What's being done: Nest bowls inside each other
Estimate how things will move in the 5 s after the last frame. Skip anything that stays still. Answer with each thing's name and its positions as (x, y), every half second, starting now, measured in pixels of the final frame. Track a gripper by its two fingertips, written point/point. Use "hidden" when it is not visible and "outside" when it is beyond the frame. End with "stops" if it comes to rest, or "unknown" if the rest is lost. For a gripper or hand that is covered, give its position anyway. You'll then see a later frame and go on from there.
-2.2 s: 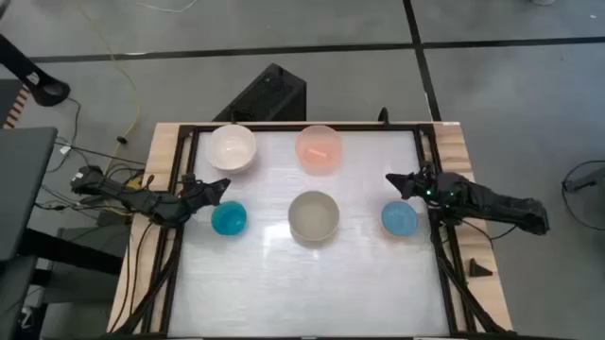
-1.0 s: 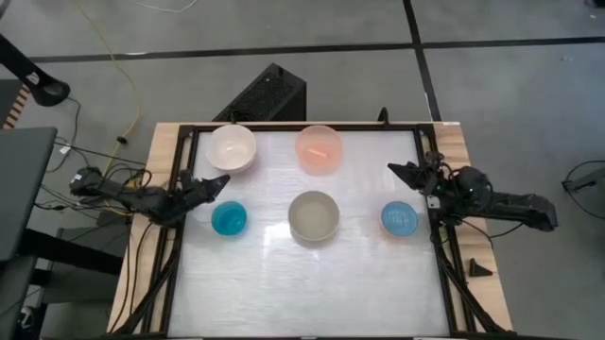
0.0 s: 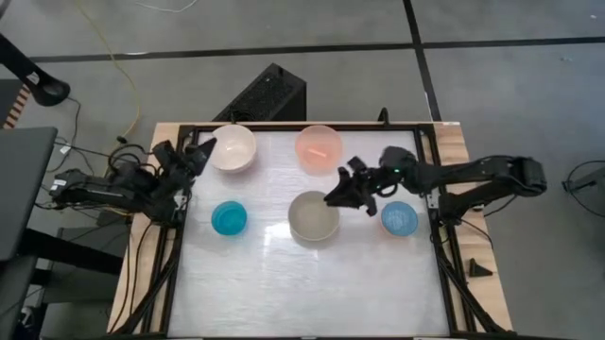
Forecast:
white bowl: (232, 149) (232, 149) (232, 149) (232, 149) (232, 149) (232, 149) (232, 149) (232, 149) (250, 154) (278, 163) (280, 164)
translucent pink bowl: (319, 149) (319, 149) (319, 149) (319, 149) (317, 148) (311, 138) (315, 118) (330, 113) (344, 112) (349, 121) (336, 136)
robot's left gripper: (213, 139)/(211, 143) (224, 147)/(223, 151) (232, 151)/(232, 155) (232, 149)/(231, 153) (232, 148)/(232, 151) (231, 144)/(236, 146) (236, 142)/(236, 142) (241, 150)/(241, 150) (275, 167)/(275, 167) (309, 162)/(309, 162) (276, 120)/(276, 120)
robot's right gripper: (327, 203)/(323, 198) (327, 212)/(324, 201) (314, 177)/(317, 166) (311, 173)/(314, 163) (309, 169)/(310, 167) (300, 152)/(300, 151) (309, 135)/(309, 133) (322, 128)/(323, 127) (340, 130)/(340, 128) (343, 136)/(344, 134) (326, 162)/(326, 160)

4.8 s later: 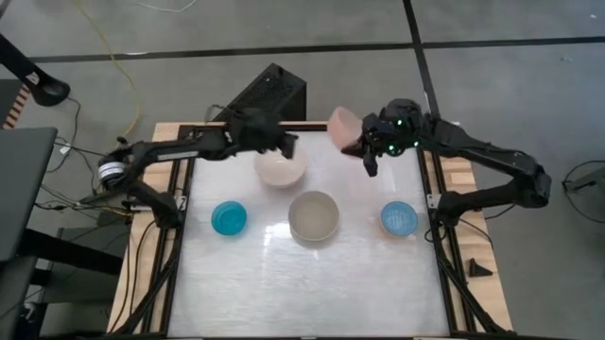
translucent pink bowl: (346, 132) (320, 141) (294, 149) (280, 158) (280, 164) stops
gray bowl: (314, 216) (314, 216) (314, 216) (314, 216) (314, 216) (314, 216) (314, 216) (314, 216) (309, 210) (288, 180) (282, 158)
robot's left gripper: (296, 135)/(296, 135) (249, 119)/(249, 119) (215, 130)/(215, 130) (212, 133)/(212, 133) (212, 133)/(212, 133) (216, 140)/(216, 140) (221, 150)/(221, 150) (223, 156)/(223, 156) stops
robot's right gripper: (340, 152)/(341, 150) (292, 171)/(292, 170) (274, 180)/(274, 178) (278, 184)/(278, 180) (271, 186)/(273, 173) (282, 204)/(283, 192) (299, 231)/(300, 219) (299, 242)/(302, 230) (299, 245)/(302, 239) (284, 206)/(284, 204) (276, 178)/(277, 176)

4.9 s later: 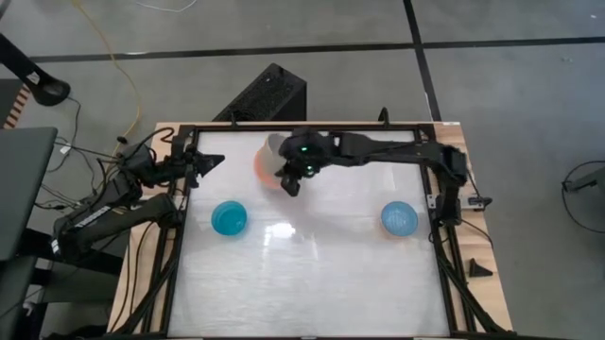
small blue and orange bowl: (400, 219) (400, 219) (400, 219) (400, 219) (400, 219) (400, 219) (400, 219) (400, 219) (372, 210) (331, 185) (296, 164)
robot's left gripper: (223, 157)/(223, 157) (222, 154)/(222, 154) (222, 153)/(222, 153) (223, 157)/(223, 157) (224, 161)/(224, 161) (226, 170)/(226, 170) (226, 171)/(226, 171) (225, 166)/(225, 166) stops
robot's right gripper: (275, 177)/(275, 176) (277, 177)/(278, 175) (274, 186)/(275, 181) (285, 174)/(290, 162) (324, 194)/(328, 184) (351, 221)/(358, 214) (374, 221)/(381, 216) (383, 233)/(390, 227) (372, 231)/(374, 230) (325, 194)/(326, 193) (292, 180)/(292, 178)

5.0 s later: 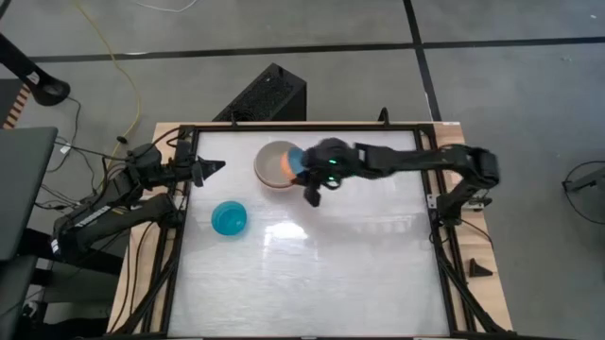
small blue and orange bowl: (296, 164) hidden hidden hidden (279, 166) stops
small teal bowl: (229, 218) (229, 218) (229, 218) (229, 218) (229, 218) (229, 218) (232, 218) (239, 216) (247, 212) (259, 193) (271, 175)
robot's left gripper: (225, 163)/(225, 163) (225, 163)/(225, 163) (225, 163)/(225, 163) (225, 163)/(225, 163) (227, 180)/(227, 180) (225, 217)/(225, 217) (236, 226)/(238, 233) (244, 231)/(247, 237) (254, 227)/(254, 227) (275, 177)/(275, 177) (286, 178)/(286, 178)
robot's right gripper: (292, 180)/(292, 178) (277, 178)/(277, 176) (279, 180)/(279, 177) (276, 184)/(277, 180) (271, 183)/(275, 171) (286, 150)/(290, 139) (312, 150)/(318, 138) (331, 162)/(337, 149) (327, 195)/(332, 186) (344, 201)/(346, 197) (348, 206)/(348, 202)

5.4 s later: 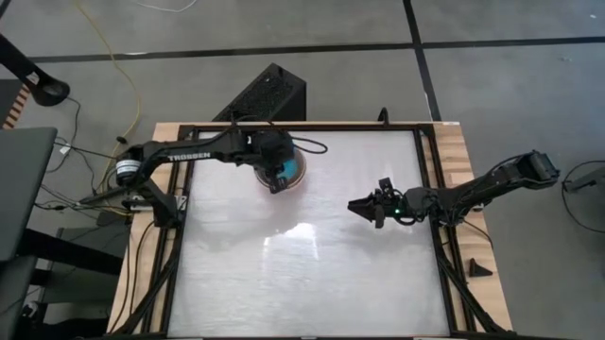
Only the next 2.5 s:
robot's left gripper: (282, 167)/(282, 167) (289, 178)/(289, 179) (288, 175)/(291, 180) (275, 148)/(279, 157) (233, 160)/(234, 164) (233, 173)/(232, 176)
robot's right gripper: (348, 207)/(348, 203) (348, 211)/(348, 206) (349, 218)/(349, 213) (362, 198)/(360, 192) (372, 187)/(371, 182) (373, 166)/(373, 163)

